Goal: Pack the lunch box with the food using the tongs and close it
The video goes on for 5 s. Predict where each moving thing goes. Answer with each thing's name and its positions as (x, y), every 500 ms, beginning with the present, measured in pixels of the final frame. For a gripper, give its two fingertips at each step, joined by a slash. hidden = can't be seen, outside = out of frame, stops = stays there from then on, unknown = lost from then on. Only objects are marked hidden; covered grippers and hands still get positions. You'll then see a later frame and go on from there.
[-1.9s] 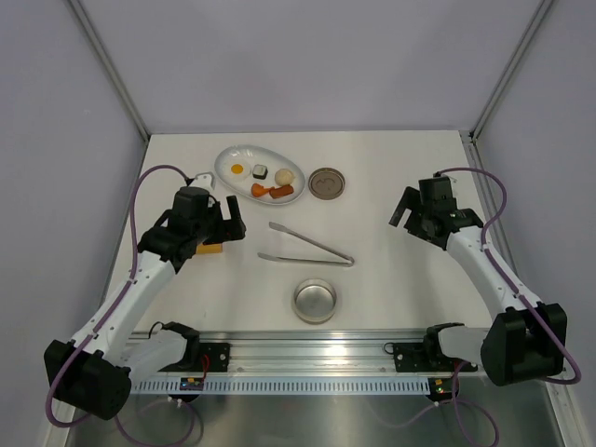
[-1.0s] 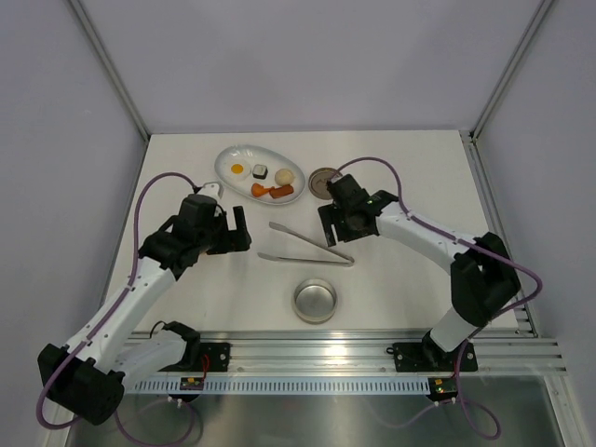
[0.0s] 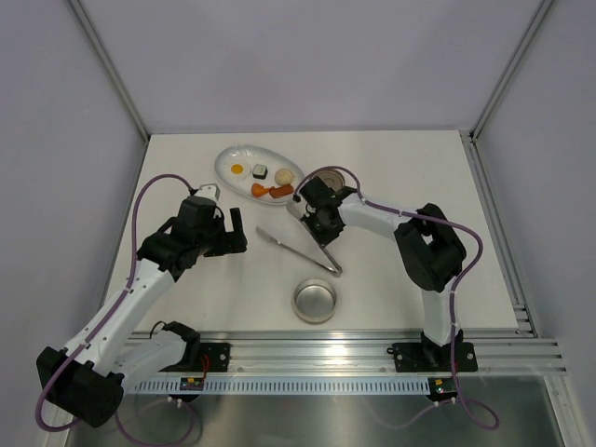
metal tongs: (303, 242) (313, 230) (351, 223) (368, 233) (373, 236) stops
round steel lunch box: (315, 301) (315, 301) (315, 301) (315, 301) (315, 301) (315, 301) (310, 294) (296, 266) (291, 255) stops
robot's left gripper: (212, 244)/(245, 240) (212, 243)/(245, 240) (223, 248)/(256, 248) (253, 262)/(284, 268) (276, 279)/(303, 288) (281, 286)/(302, 293) (278, 277)/(299, 283) (268, 235)/(291, 238) (258, 222)/(284, 223) (241, 236)/(269, 238) (238, 240)/(267, 241)
robot's right gripper: (322, 245)/(322, 245) (327, 234)/(327, 234) (377, 227)/(377, 227) (385, 244)/(386, 244) (374, 233)/(397, 234) (379, 225)/(404, 227) (380, 228)/(406, 230) (383, 232)/(409, 235) (377, 237)/(408, 240) (364, 251)/(393, 252) (367, 244)/(380, 245)

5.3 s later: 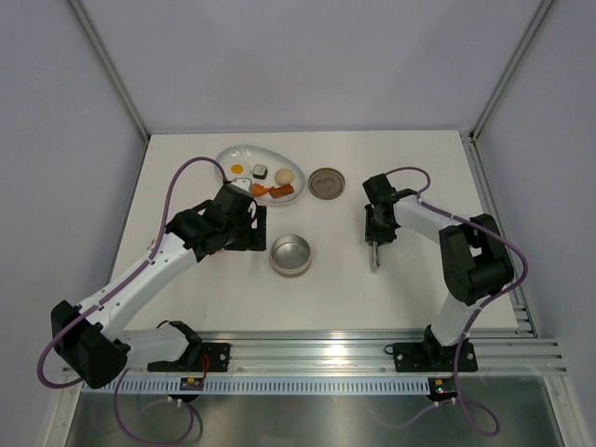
metal tongs: (373, 232) (378, 219) (379, 205) (377, 202) (362, 189) (330, 172) (308, 177) (303, 175) (299, 177) (296, 180) (294, 183)
round steel lunch box: (291, 255) hidden hidden hidden hidden (282, 237) stops
robot's left gripper: (233, 240)/(263, 242) (258, 258)/(284, 267) (295, 280)/(317, 292) (295, 268)/(318, 277) (279, 255)/(305, 263) (221, 208)/(250, 206) (208, 207)/(236, 198) (206, 209)/(233, 199) (207, 213)/(234, 203) stops
robot's right gripper: (370, 243)/(378, 243) (374, 229)/(381, 229) (375, 219)/(382, 219) (377, 217)/(384, 217) (356, 201)/(363, 201) (324, 182)/(332, 181) (306, 185)/(315, 183) (301, 182)/(312, 180) (298, 179)/(311, 177) (296, 186)/(310, 182) (293, 192)/(309, 188)

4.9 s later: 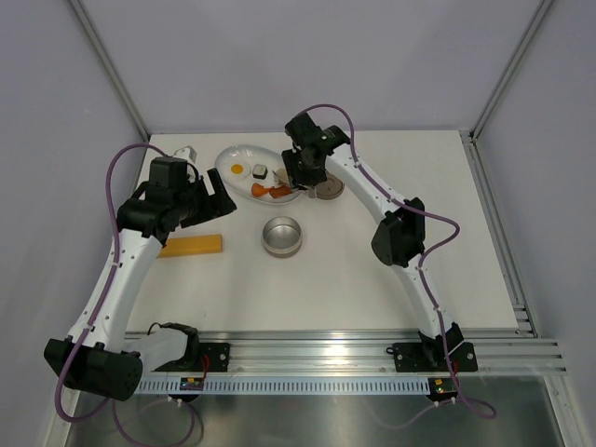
metal tongs: (294, 183) (294, 183) (302, 178) (308, 201) (302, 234) (297, 239) (295, 240) (292, 221) (288, 200) (287, 195) (283, 195)
cream steamed bun: (284, 176) (283, 176) (284, 170) (284, 191) (277, 227) (276, 235) stops
robot's right gripper: (293, 191)/(309, 187) (295, 190)/(306, 188) (299, 173)/(309, 171) (311, 213)/(321, 211) (302, 243)/(312, 240) (298, 247)/(312, 242) (296, 246)/(312, 240) (291, 223)/(307, 218) (287, 208)/(301, 204) (286, 201)/(299, 198) (283, 203)/(295, 199)

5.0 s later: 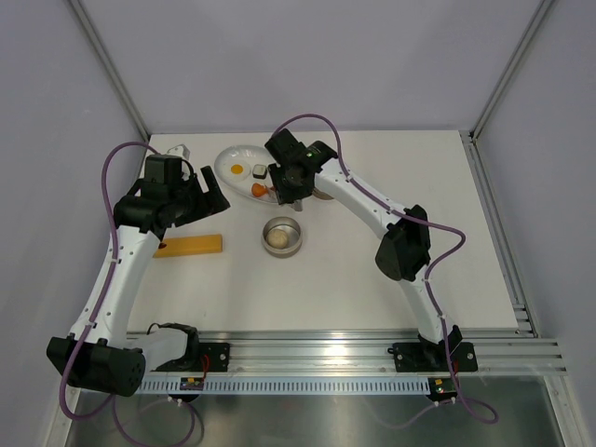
metal tongs: (283, 195) (292, 192) (300, 186) (302, 184) (303, 183) (305, 173) (306, 182) (304, 191) (301, 194) stops
robot's right gripper: (283, 203)/(295, 199) (292, 199)/(304, 195) (299, 193)/(312, 190) (301, 189)/(314, 186) (304, 189)/(316, 184) (302, 174)/(315, 169) (307, 189)/(319, 185) (308, 197)/(320, 194) (303, 204)/(315, 199) stops

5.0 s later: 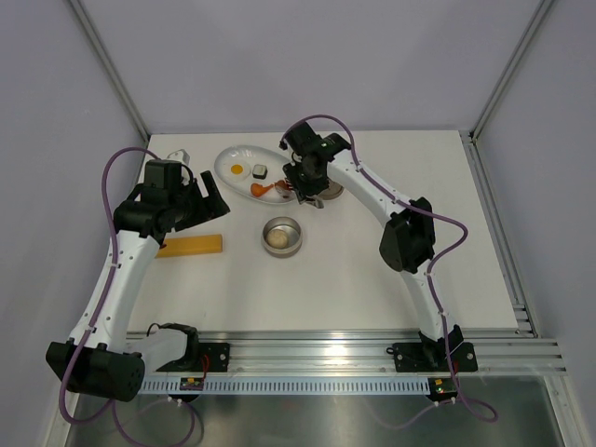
metal tongs: (299, 194) (301, 189) (296, 187) (281, 192) (287, 198) (292, 203) (294, 199) (295, 192) (294, 191) (294, 197) (294, 197)
red-brown sausage: (284, 186) (270, 188) (270, 188) (270, 188) (273, 185) (276, 183) stops
robot's right gripper: (301, 202)/(312, 196) (304, 196)/(308, 194) (301, 194)/(306, 192) (283, 201)/(287, 200) (284, 208)/(289, 206) (294, 213)/(298, 212) (293, 207)/(301, 204) (295, 201)/(308, 196) (292, 201)/(305, 196) (293, 206)/(305, 202) (294, 206)/(306, 201)

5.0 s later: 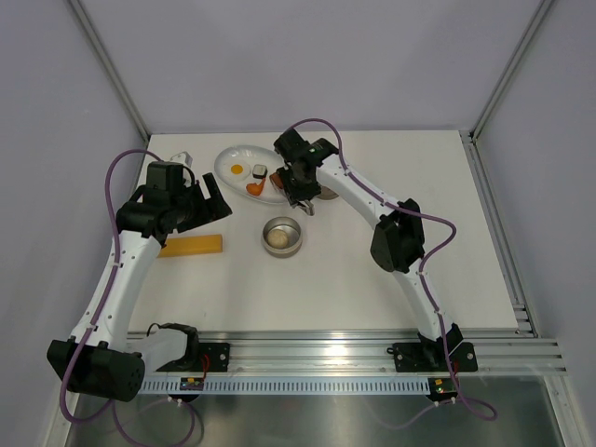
metal tongs: (294, 197) (294, 197) (293, 195) (293, 191) (297, 189) (305, 197) (310, 224) (310, 233) (308, 238) stops
red-brown sausage: (277, 182) (277, 182) (277, 182) (278, 182) (281, 177) (284, 180) (285, 206) (288, 219) (288, 224) (292, 230) (292, 232)
robot's right gripper: (294, 206)/(306, 201) (296, 205)/(304, 201) (295, 204)/(304, 200) (294, 198)/(303, 195) (299, 197)/(308, 194) (308, 214)/(317, 211) (312, 233)/(322, 229) (312, 243)/(322, 239) (313, 246)/(322, 242) (311, 251)/(322, 246) (311, 251)/(324, 244)

